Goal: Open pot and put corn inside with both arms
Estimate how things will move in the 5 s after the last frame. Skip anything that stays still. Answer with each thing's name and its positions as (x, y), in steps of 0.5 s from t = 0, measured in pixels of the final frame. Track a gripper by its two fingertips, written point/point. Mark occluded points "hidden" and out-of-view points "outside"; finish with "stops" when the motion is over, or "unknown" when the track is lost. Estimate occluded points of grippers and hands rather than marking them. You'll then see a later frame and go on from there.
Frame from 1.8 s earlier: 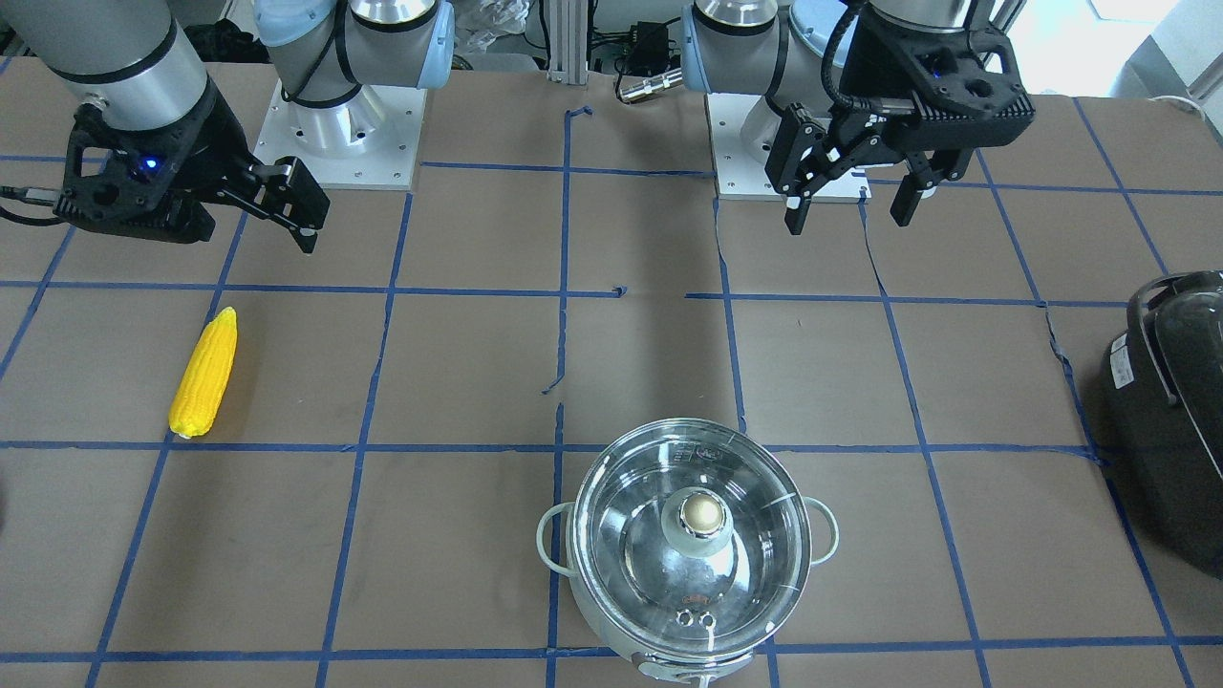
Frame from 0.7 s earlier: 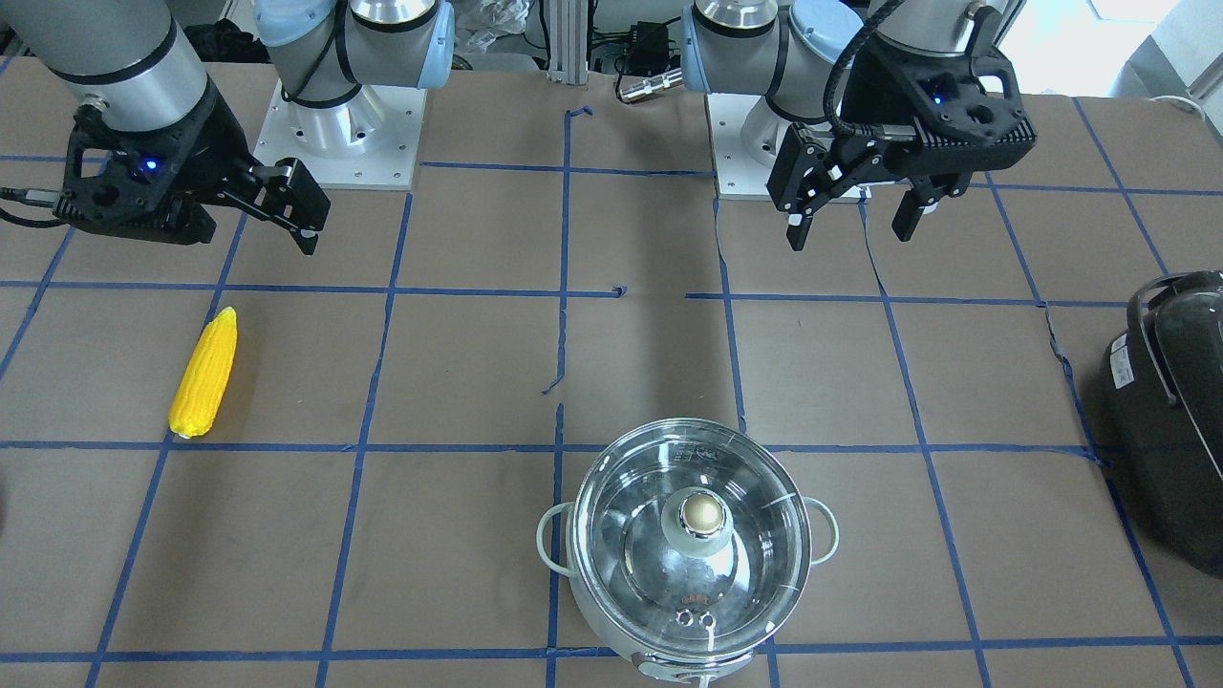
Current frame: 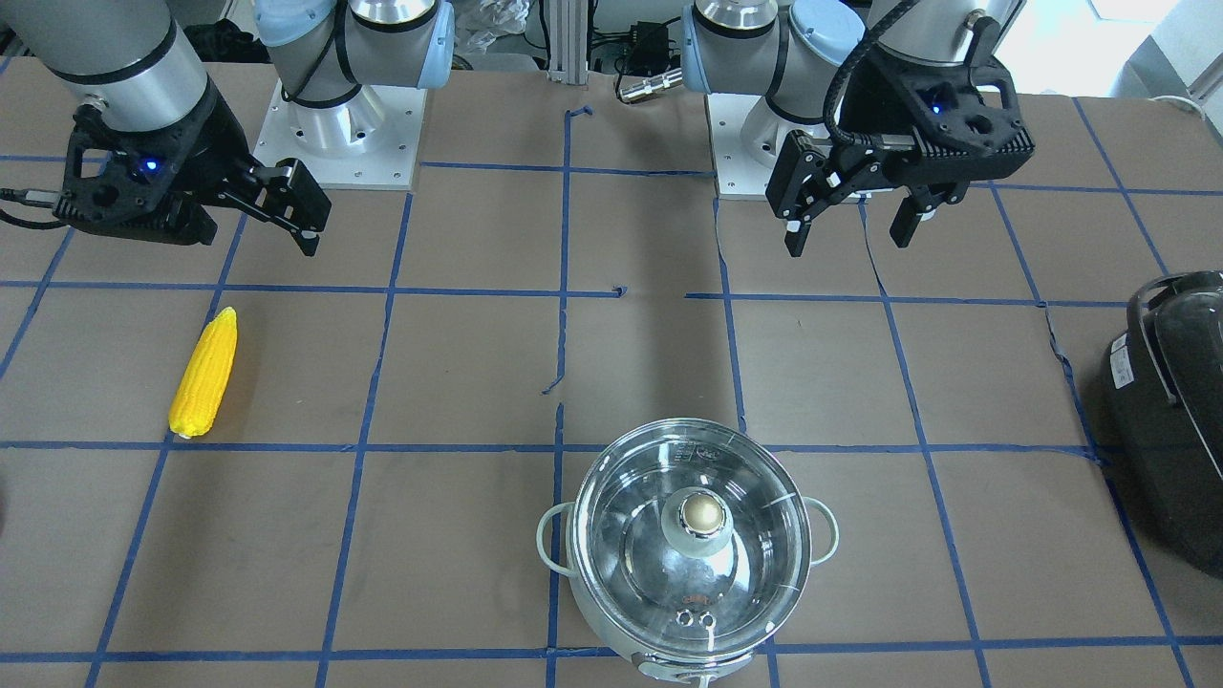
robot's left gripper: (892, 243)/(795, 251) (890, 244)/(794, 252) (894, 238)/(797, 246) (893, 241)/(796, 249) (893, 241)/(796, 249) (894, 264)/(798, 274) (858, 389)/(760, 401) (787, 477)/(693, 491) (769, 499)/(676, 512) (756, 514)/(665, 526) (745, 515)/(659, 525)
robot's right gripper: (310, 248)/(216, 236) (309, 247)/(215, 236) (309, 248)/(215, 236) (309, 248)/(215, 237) (311, 248)/(217, 238) (309, 247)/(214, 237) (257, 265)/(164, 250) (167, 310)/(83, 287) (190, 380)/(112, 365) (230, 373)/(156, 365) (246, 373)/(176, 364)

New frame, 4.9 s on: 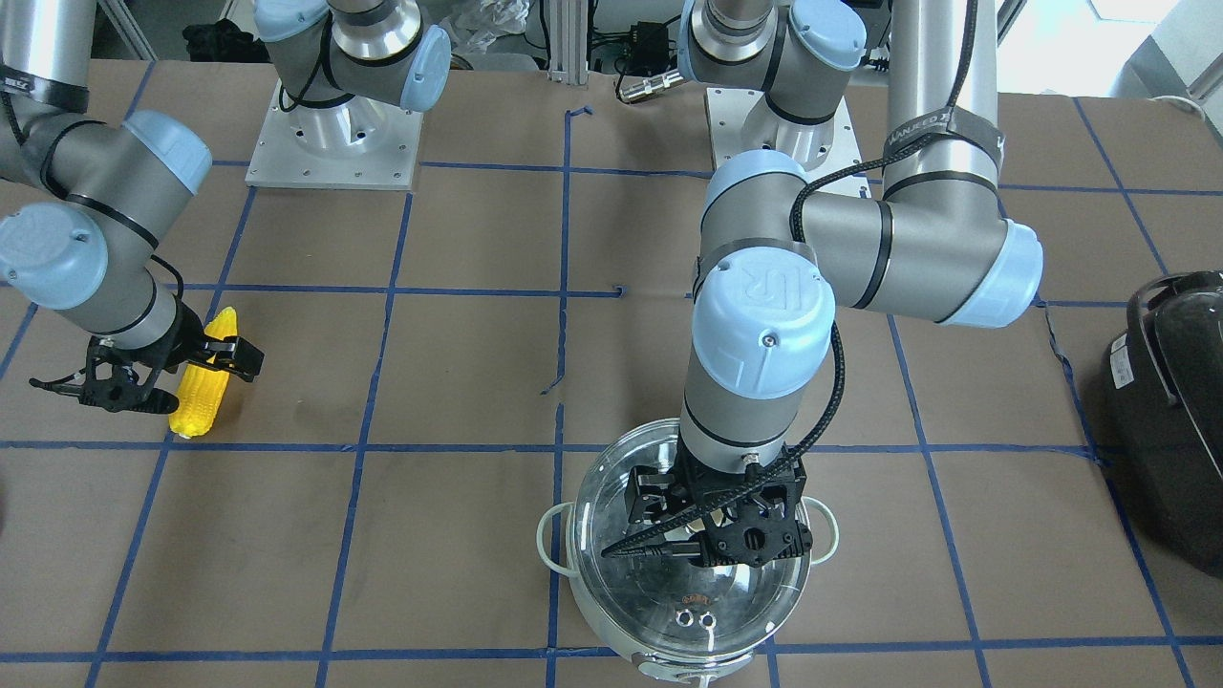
yellow corn cob: (204, 373) (204, 373) (199, 378) (224, 397) (284, 427) (362, 450) (459, 468) (540, 504) (608, 556) (653, 567) (695, 570)
glass pot lid with knob: (692, 533) (688, 535) (694, 522) (784, 500) (959, 477) (1030, 472) (1000, 484) (977, 489) (962, 487) (954, 486) (948, 484)
robot's left gripper: (747, 515)/(660, 526) (732, 517)/(661, 525) (714, 514)/(667, 518) (798, 460)/(745, 464) (1010, 442)/(955, 446) (1115, 469)/(1068, 470) (1051, 477)/(1010, 476) (991, 480)/(951, 477) (990, 478)/(952, 479) (980, 472)/(944, 474) (987, 470)/(944, 472)
robot's right gripper: (246, 372)/(176, 364) (238, 374)/(169, 366) (224, 387)/(181, 382) (202, 412)/(168, 408) (268, 439)/(233, 432) (382, 481)/(349, 476) (466, 472)/(429, 467) (563, 510)/(526, 505) (624, 555)/(585, 551) (664, 579)/(626, 575) (702, 578)/(664, 576)

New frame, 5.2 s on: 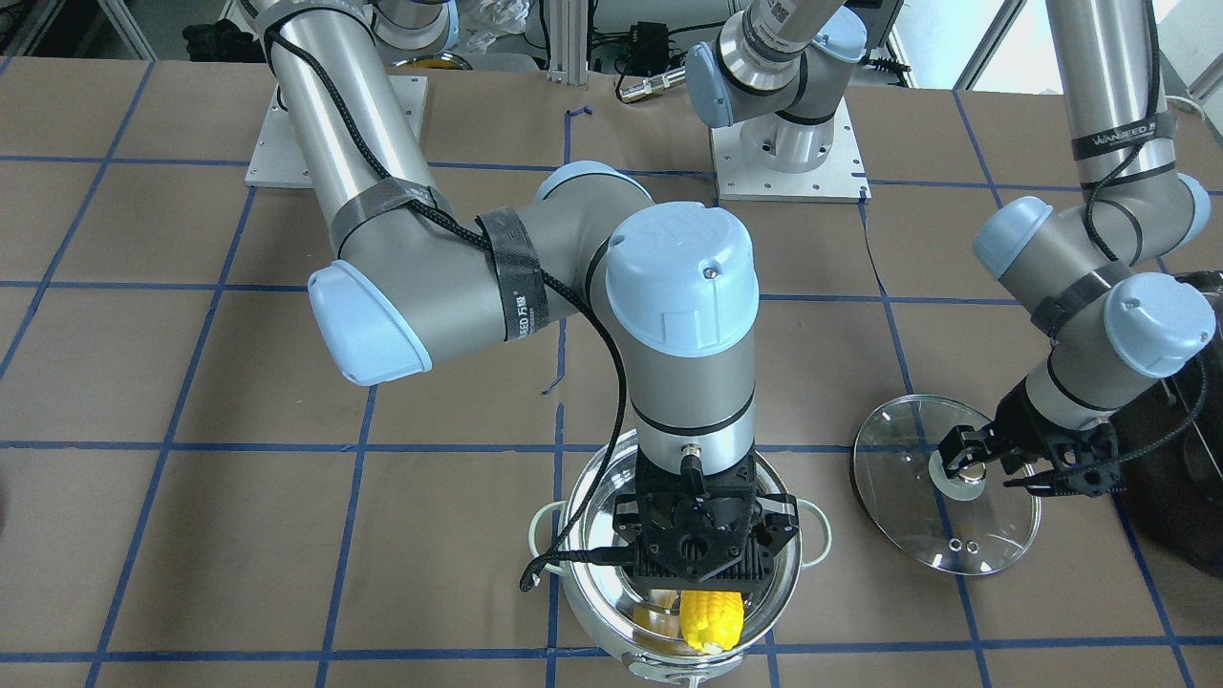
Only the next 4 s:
yellow corn cob: (711, 571) (712, 561) (703, 554) (673, 554) (654, 553) stops
robot's left gripper: (999, 469)/(947, 473) (1043, 454)/(971, 461) (1074, 433)/(994, 440) (1051, 357)/(965, 370) (1014, 269)/(923, 283) (959, 259)/(866, 271) (915, 257)/(821, 265) (859, 221)/(762, 223) (850, 191)/(753, 192)
robot's right gripper: (722, 575)/(684, 574) (729, 571)/(694, 570) (731, 534)/(688, 532) (745, 501)/(660, 495) (753, 481)/(660, 474) (717, 430)/(620, 420) (487, 412)/(386, 397) (282, 315)/(176, 309) (266, 237)/(162, 227)

